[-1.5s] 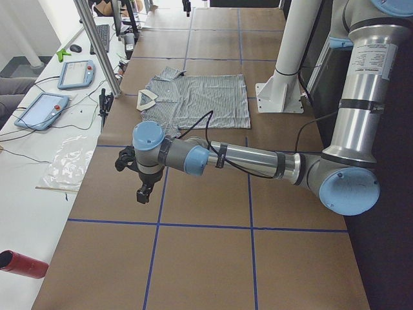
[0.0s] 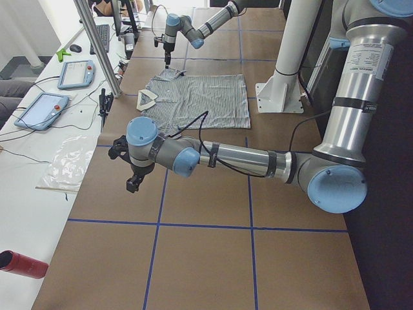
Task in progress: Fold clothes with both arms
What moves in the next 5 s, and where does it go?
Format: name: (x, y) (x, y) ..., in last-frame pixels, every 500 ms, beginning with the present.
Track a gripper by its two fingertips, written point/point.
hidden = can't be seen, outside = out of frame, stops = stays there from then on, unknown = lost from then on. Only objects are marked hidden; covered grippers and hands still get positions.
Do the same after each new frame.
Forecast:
robot's left gripper: (136, 189)/(150, 171) (135, 188)/(149, 170) (134, 187)/(148, 169) (134, 186)/(148, 168) (134, 187)/(148, 169) (134, 188)/(148, 170) (133, 189)/(147, 170) (132, 187)/(146, 168) (131, 181)/(143, 163) stops
robot's right gripper: (168, 69)/(167, 63) (168, 71)/(167, 65) (168, 71)/(167, 68) (167, 69)/(167, 69) (167, 67)/(167, 67) (167, 78)/(167, 78) (161, 88)/(161, 88) (162, 91)/(161, 85) (161, 84)/(160, 76) (165, 84)/(165, 76) (173, 88)/(172, 80)

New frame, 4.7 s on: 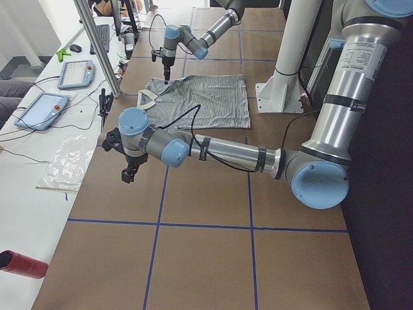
robot's left gripper: (132, 180)/(144, 162) (132, 182)/(144, 163) (132, 183)/(145, 165) (131, 181)/(144, 163) (130, 179)/(143, 161) (141, 163)/(148, 146) (153, 146)/(155, 131) (155, 145)/(156, 132) (156, 147)/(157, 135) (156, 147)/(157, 136) (155, 143)/(156, 137)
robot's right gripper: (168, 86)/(167, 78) (175, 89)/(174, 81) (178, 91)/(177, 83) (180, 92)/(179, 85) (184, 94)/(183, 87) (182, 83)/(183, 76) (181, 57)/(181, 49) (186, 47)/(184, 39) stops

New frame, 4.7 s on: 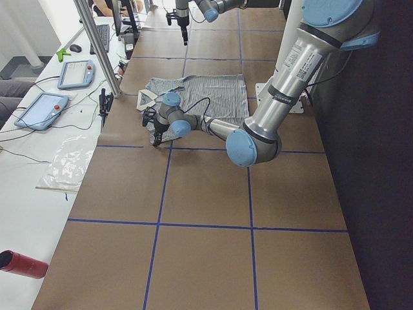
robot's left gripper: (155, 146)/(156, 137) (155, 140)/(155, 138) (154, 129)/(154, 129) (161, 112)/(161, 112) (163, 109)/(162, 107) (163, 113)/(160, 102) (164, 120)/(162, 108) (167, 121)/(165, 109) (168, 123)/(166, 111) (169, 123)/(167, 111) (173, 122)/(171, 110)

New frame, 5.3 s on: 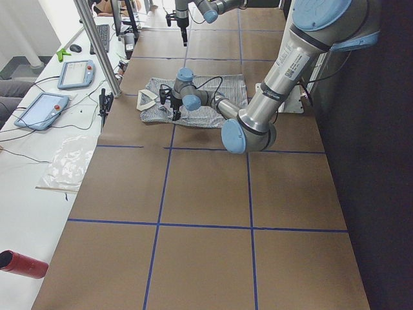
robot's left gripper: (176, 119)/(174, 107) (182, 115)/(180, 103) (186, 111)/(183, 99) (180, 112)/(177, 99) (169, 120)/(167, 108) (168, 122)/(166, 110) (168, 119)/(166, 107) (172, 115)/(170, 103) (170, 109)/(169, 96) (164, 111)/(163, 99) (160, 113)/(159, 101)

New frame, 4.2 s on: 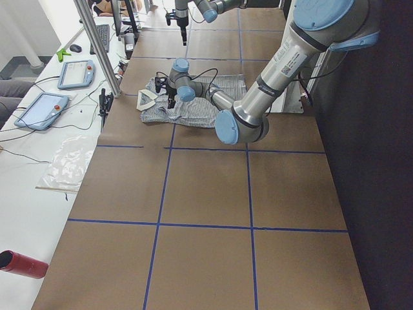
robot's left gripper: (167, 109)/(166, 97) (162, 112)/(161, 100) (159, 114)/(158, 101) (160, 114)/(159, 101) (162, 114)/(162, 101) (166, 111)/(165, 99) (171, 109)/(170, 97) (174, 104)/(173, 92) (182, 99)/(180, 87) (192, 104)/(191, 92) (197, 107)/(196, 94)
robot's right gripper: (186, 46)/(184, 38) (186, 46)/(185, 38) (186, 46)/(184, 38) (185, 46)/(184, 38) (185, 45)/(184, 38) (185, 45)/(184, 37) (185, 45)/(184, 37) (184, 44)/(183, 36) (188, 44)/(187, 36) (206, 55)/(206, 48) (227, 72)/(228, 66)

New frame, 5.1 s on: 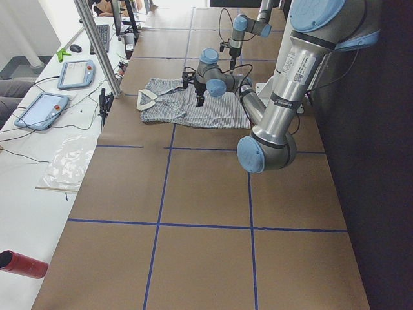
robot's left gripper: (198, 107)/(197, 94) (199, 105)/(198, 91) (199, 105)/(198, 92) (199, 104)/(198, 91) (199, 105)/(198, 91) (200, 105)/(199, 92) (201, 106)/(200, 92) (202, 106)/(201, 93) (207, 112)/(205, 99) (235, 122)/(229, 110) (251, 127)/(243, 116)
robot's right gripper: (231, 75)/(232, 68) (242, 79)/(243, 71) (243, 79)/(244, 72) (243, 80)/(244, 73) (241, 80)/(242, 73) (241, 79)/(242, 73) (241, 79)/(241, 75) (240, 77)/(240, 77) (237, 75)/(237, 75) stops

